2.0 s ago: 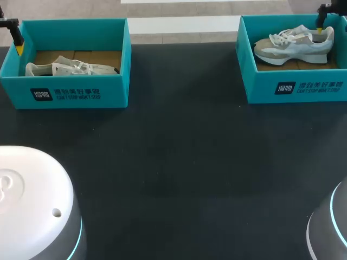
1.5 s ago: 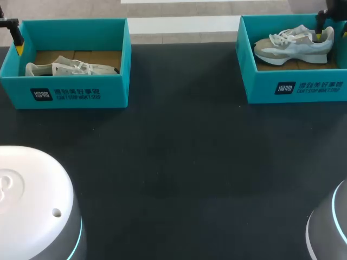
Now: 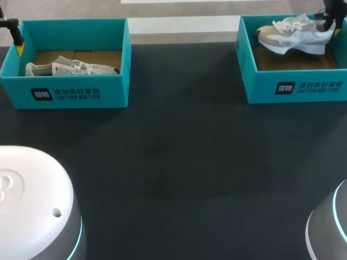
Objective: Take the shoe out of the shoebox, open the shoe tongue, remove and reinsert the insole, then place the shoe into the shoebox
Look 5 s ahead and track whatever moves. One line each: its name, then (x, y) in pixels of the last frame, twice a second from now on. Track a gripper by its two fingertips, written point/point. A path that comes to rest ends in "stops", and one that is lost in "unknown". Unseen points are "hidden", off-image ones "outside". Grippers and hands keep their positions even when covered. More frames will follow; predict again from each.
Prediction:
white and beige sneaker: (297, 36) (300, 19) (298, 8) (292, 7) (286, 9) (274, 17) (264, 29) (252, 43) (227, 75) (206, 102) (198, 120)
black and blue insole: hidden hidden hidden hidden hidden hidden hidden hidden hidden (207, 103) (200, 121)
robot's right gripper: (329, 37)/(332, 37) (339, 19)/(342, 19) (341, 7)/(345, 6) (342, 5)/(345, 4) (340, 8)/(343, 8) (322, 24)/(326, 24) (312, 42)/(316, 41) (310, 44)/(315, 44) (273, 88)/(277, 88) (267, 101)/(271, 100) (252, 122)/(256, 121)

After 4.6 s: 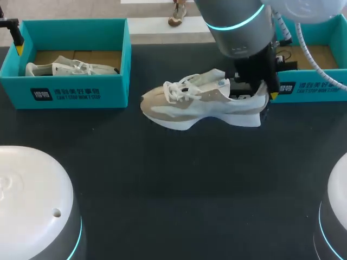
white and beige sneaker: (206, 101) (197, 125) (187, 149) (185, 158) stops
black and blue insole: (207, 102) (198, 125) (188, 149) (185, 157) stops
robot's right gripper: (267, 100)/(271, 100) (249, 128)/(253, 128) (238, 146)/(242, 146) (235, 155)/(238, 154) (224, 151)/(245, 149) (214, 137)/(245, 133) (218, 126)/(248, 111) (222, 130)/(247, 110) (235, 137)/(246, 110) (245, 139)/(242, 110) (271, 141)/(266, 113)

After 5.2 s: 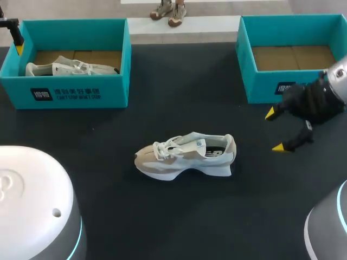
robot's left gripper: (19, 56)/outside (19, 56)/outside (19, 56)/outside (19, 56)/outside (19, 56)/outside (19, 56)/outside (19, 56)/outside (19, 56)/outside (24, 55)/outside (40, 64)/(8, 72) (51, 68)/(27, 82)
robot's right gripper: (275, 152)/(268, 124) (269, 161)/(264, 135) (266, 163)/(261, 138) (265, 162)/(260, 136) (240, 165)/(236, 140) (226, 170)/(222, 145) (214, 173)/(211, 151) stops

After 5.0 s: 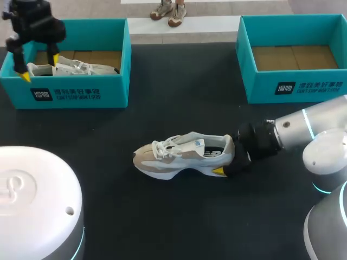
robot's left gripper: (51, 68)/(27, 82) (77, 75)/(71, 94) (69, 75)/(79, 92) (93, 96)/(118, 107) (130, 122)/(163, 125) (147, 130)/(181, 134) (157, 137)/(190, 136) (173, 141)/(204, 141) (184, 147)/(214, 149) (181, 148)/(209, 150) (169, 146)/(196, 150)

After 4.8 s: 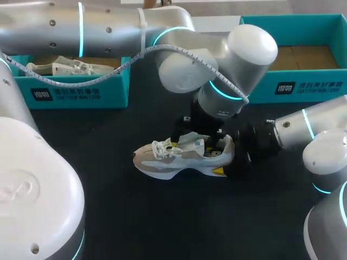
robot's left gripper: (175, 147)/(202, 150) (171, 147)/(190, 149) (172, 147)/(173, 147) (142, 143)/(143, 143) (129, 156)/(145, 154) (135, 145)/(165, 148) (169, 119)/(196, 132) (199, 123)/(204, 129) (205, 130)/(205, 130) (204, 142)/(204, 142) (204, 158)/(204, 159)

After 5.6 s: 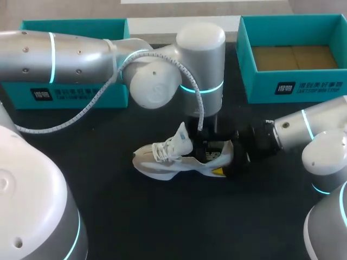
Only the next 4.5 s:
black and blue insole: (185, 156) (185, 156) (185, 155) (184, 151) (184, 148) (193, 146) (200, 146) stops
robot's left gripper: (202, 159)/(201, 168) (200, 161)/(200, 163) (200, 158)/(200, 159) (198, 152)/(198, 153) (193, 144)/(193, 145) (205, 140)/(205, 141) (217, 141)/(217, 144) (212, 137)/(212, 148) (212, 138)/(213, 149) (212, 145)/(213, 150)

